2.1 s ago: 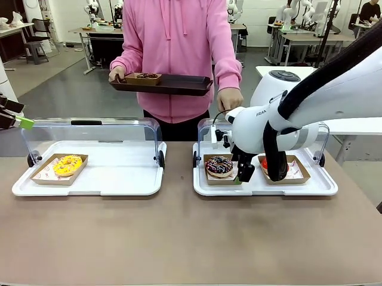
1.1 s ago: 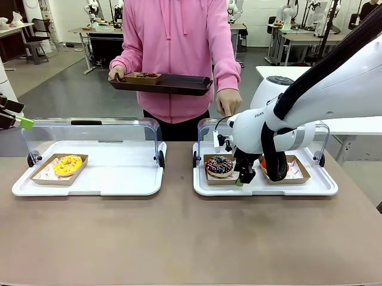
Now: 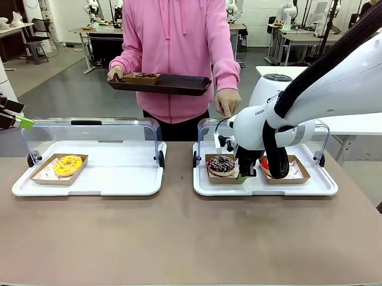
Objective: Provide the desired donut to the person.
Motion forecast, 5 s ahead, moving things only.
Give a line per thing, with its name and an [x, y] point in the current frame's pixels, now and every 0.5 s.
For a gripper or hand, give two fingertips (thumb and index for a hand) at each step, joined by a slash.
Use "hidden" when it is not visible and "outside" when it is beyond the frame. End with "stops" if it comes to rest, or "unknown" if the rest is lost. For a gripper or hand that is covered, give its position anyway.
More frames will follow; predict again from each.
boxed chocolate donut with pastel sprinkles: [224, 169] [236, 165] [249, 160] [266, 120] [264, 122] [264, 123] [264, 123] [264, 123] [264, 123] [264, 123] [231, 97]
boxed chocolate donut with golden sprinkles: [142, 79] [142, 79] [141, 80] [141, 82] [144, 84] [145, 84] [147, 93] [146, 102] [145, 105] stops
dark brown serving tray: [161, 84] [161, 85] [160, 85] [159, 88] [163, 90] [163, 91] [167, 100] [169, 108] stops
hand on the left: [121, 77]/[112, 82] [121, 78]/[112, 82] [121, 79]/[111, 83] [119, 80]/[110, 85] [122, 82]/[113, 87] [122, 81]/[114, 88] [118, 87]/[112, 98] [112, 97]/[109, 108] [111, 101]/[110, 111] stops
hand on the right: [218, 111]/[229, 118] [219, 111]/[230, 120] [220, 110]/[228, 121] [217, 93]/[212, 100] [213, 84]/[212, 98] [213, 87]/[214, 99] [223, 96]/[226, 106] [228, 102]/[232, 111] stops
robot's right gripper: [240, 180]/[240, 180] [248, 172]/[248, 173] [270, 172]/[270, 172] [293, 137]/[293, 138] [293, 138]/[293, 138] [292, 138]/[292, 139] [292, 138]/[292, 139] [292, 138]/[292, 139] [292, 138]/[292, 139] [292, 138]/[292, 139] [267, 116]/[267, 116]

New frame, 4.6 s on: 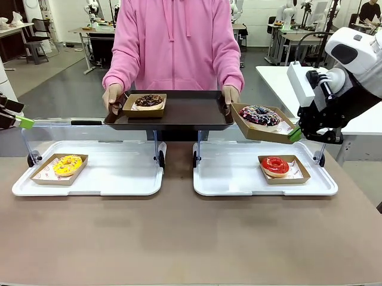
boxed chocolate donut with pastel sprinkles: [264, 123] [223, 91] [197, 83] [190, 95] [194, 105] [196, 107] [196, 105] [195, 102] [200, 95] [209, 86] [260, 72]
boxed chocolate donut with golden sprinkles: [145, 105] [145, 105] [145, 105] [145, 105] [145, 105] [145, 105] [146, 104] [146, 101] [154, 95] [168, 89] [247, 80]
dark brown serving tray: [169, 110] [169, 110] [169, 110] [169, 110] [169, 110] [169, 110] [170, 109] [169, 105] [177, 99] [191, 91] [253, 79]
hand on the left: [112, 102]/[110, 112] [112, 102]/[110, 112] [112, 102]/[110, 112] [112, 102]/[110, 112] [112, 102]/[110, 112] [112, 102]/[110, 112] [113, 101]/[111, 111] [114, 97]/[111, 107] [124, 92]/[123, 103] [141, 88]/[143, 99] [223, 84]/[226, 92]
hand on the right: [228, 103]/[232, 112] [228, 104]/[232, 112] [228, 104]/[232, 112] [228, 104]/[232, 112] [228, 104]/[232, 112] [228, 104]/[232, 112] [228, 102]/[232, 111] [226, 98]/[230, 107] [227, 91]/[231, 100] [230, 82]/[233, 90] [254, 66]/[260, 72]
robot's right gripper: [292, 138]/[292, 139] [252, 105]/[252, 105] [211, 86]/[211, 86] [205, 109]/[205, 110] [209, 106]/[210, 114] [209, 99]/[211, 113] [208, 91]/[212, 112] [208, 95]/[213, 116] stops

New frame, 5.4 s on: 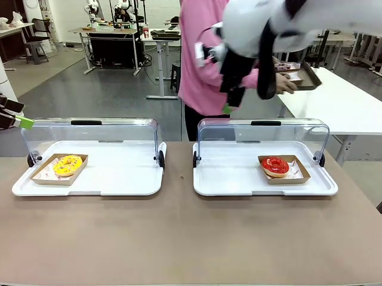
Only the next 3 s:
boxed chocolate donut with pastel sprinkles: [285, 69] hidden hidden [309, 98] stops
boxed chocolate donut with golden sprinkles: [285, 79] [313, 104] [318, 109] stops
dark brown serving tray: [284, 77] [313, 100] [318, 106] stops
hand on the left: [289, 77]/[297, 89] [329, 104]/[334, 111] [329, 103]/[333, 111] [264, 127]/[261, 135] [246, 134]/[241, 141] [243, 134]/[237, 141] [240, 134]/[235, 141]
hand on the right: [272, 60]/[279, 64] [289, 87]/[294, 91] [294, 89]/[299, 93] outside outside outside outside
robot's right gripper: [220, 93]/[223, 112] [280, 98]/[282, 115] [310, 114]/[304, 129] [320, 107]/[310, 121] [318, 104]/[306, 116] stops

